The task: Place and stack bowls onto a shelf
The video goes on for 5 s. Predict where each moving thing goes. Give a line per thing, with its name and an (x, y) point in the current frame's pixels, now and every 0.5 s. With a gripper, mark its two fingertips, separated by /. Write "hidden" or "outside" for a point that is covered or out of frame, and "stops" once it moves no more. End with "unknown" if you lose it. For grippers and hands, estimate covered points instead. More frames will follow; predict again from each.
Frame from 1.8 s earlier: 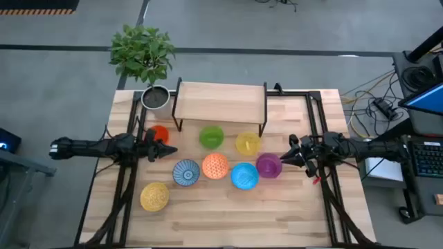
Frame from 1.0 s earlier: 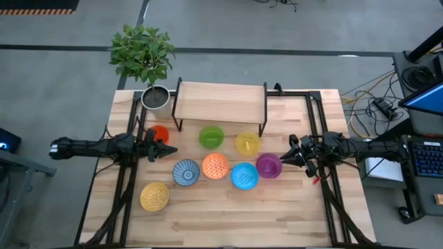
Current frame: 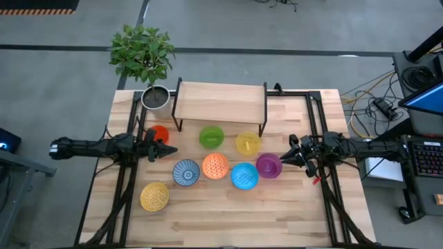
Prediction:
robot's left gripper: (178, 150)/(178, 150) (178, 150)/(178, 150) (178, 150)/(178, 150) (178, 150)/(178, 150) (178, 150)/(178, 150) (178, 150)/(178, 150) (178, 150)/(178, 150) (178, 150)/(178, 150) (177, 149)/(177, 149) (176, 139)/(176, 139) (175, 141)/(175, 141)
robot's right gripper: (281, 162)/(280, 160) (281, 162)/(280, 160) (281, 162)/(280, 160) (281, 162)/(280, 160) (281, 162)/(280, 160) (281, 162)/(280, 160) (281, 162)/(280, 160) (281, 162)/(280, 160) (279, 154)/(278, 154) (278, 140)/(278, 139) (284, 137)/(283, 135)

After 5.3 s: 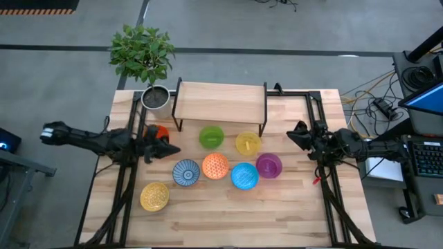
blue striped bowl: (186, 173) (186, 173) (186, 173) (186, 173) (186, 173) (187, 174) (191, 174) (194, 170) (198, 153) (197, 128) (196, 103)
robot's left gripper: (182, 152)/(182, 152) (178, 170)/(178, 170) (174, 170)/(176, 172) (174, 161)/(179, 168) (178, 160)/(182, 165) (183, 163)/(186, 167) (185, 164)/(185, 164) (189, 161)/(189, 162) (198, 136)/(198, 136) (190, 96)/(191, 97) (186, 92)/(186, 92)

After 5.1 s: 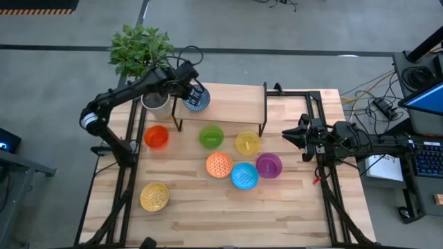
robot's left gripper: (186, 92)/(187, 93) (186, 92)/(187, 92) (185, 86)/(190, 89) (194, 128)/(195, 134) (186, 143)/(187, 148) (178, 136)/(180, 140) stops
robot's right gripper: (278, 137)/(278, 134) (278, 137)/(278, 134) (278, 136)/(278, 134) (278, 137)/(278, 134) (271, 133)/(271, 131) (250, 140)/(251, 138) (250, 158)/(252, 156) (240, 160)/(242, 157) (238, 157)/(240, 151) stops

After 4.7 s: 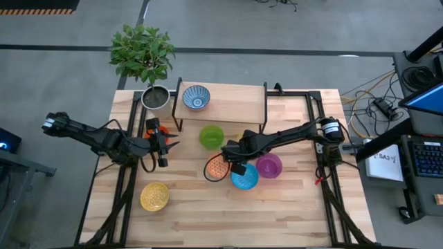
plain yellow bowl: (248, 144) (246, 143) (243, 141) (240, 134) (234, 111) (236, 108) (238, 104) stops
robot's right gripper: (237, 155)/(239, 151) (237, 154)/(238, 152) (236, 152)/(236, 152) (227, 151)/(227, 151) (230, 116)/(230, 116) (232, 109)/(232, 109) (230, 112)/(231, 110) (230, 110)/(232, 106) (210, 140)/(211, 137) (199, 157)/(200, 152) (194, 152)/(196, 147)

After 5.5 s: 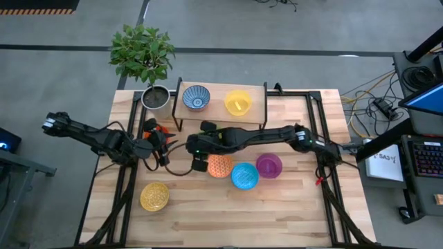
green bowl: (211, 137) (211, 137) (211, 137) (210, 138) (207, 138) (212, 128) (228, 107) (237, 97) (238, 98) (238, 100) (238, 102)
robot's right gripper: (193, 148)/(195, 143) (200, 151)/(202, 147) (203, 148)/(205, 144) (204, 149)/(204, 149) (201, 149)/(201, 149) (203, 151)/(203, 151) (228, 112)/(228, 112) (233, 108)/(233, 108) (231, 109)/(232, 107) (229, 114)/(231, 111) (225, 131)/(226, 128)

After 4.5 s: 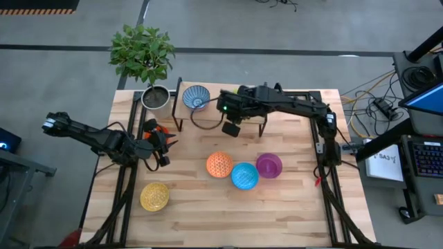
robot's left gripper: (176, 136)/(178, 140) (176, 136)/(178, 140) (176, 137)/(178, 141) (167, 145)/(170, 148) (158, 143)/(161, 145) (159, 142)/(162, 145) (159, 142)/(163, 145) (159, 142)/(163, 145) (160, 146)/(163, 149) (161, 171)/(162, 175) (156, 182)/(156, 188)
robot's right gripper: (229, 114)/(231, 111) (225, 131)/(226, 128) (236, 127)/(237, 126) (237, 127)/(238, 127) (238, 135)/(238, 134) stops

